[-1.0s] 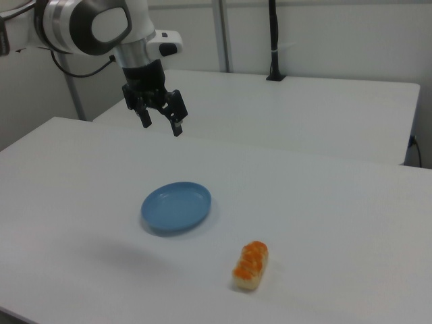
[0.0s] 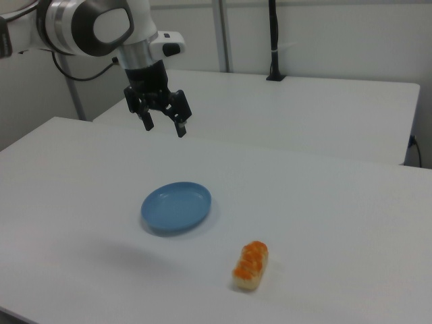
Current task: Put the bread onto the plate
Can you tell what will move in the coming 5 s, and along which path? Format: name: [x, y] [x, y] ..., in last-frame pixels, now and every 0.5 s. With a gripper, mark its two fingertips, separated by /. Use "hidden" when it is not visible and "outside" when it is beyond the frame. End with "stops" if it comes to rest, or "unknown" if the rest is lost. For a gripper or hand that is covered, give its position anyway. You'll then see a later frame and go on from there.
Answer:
orange-topped bread roll: [250, 265] [250, 265] [250, 265] [250, 265] [251, 265] [252, 265] [226, 234] [191, 198] [175, 202] stops
gripper: [183, 135]/[153, 129] [204, 163]/[172, 161] [244, 213]/[210, 209] [259, 245]/[226, 240] [266, 255]/[239, 250] [264, 259]/[250, 256] [239, 228]/[232, 227] [194, 191]/[189, 189] [180, 198]/[175, 196] [186, 196]/[172, 191] [188, 168]/[168, 160]

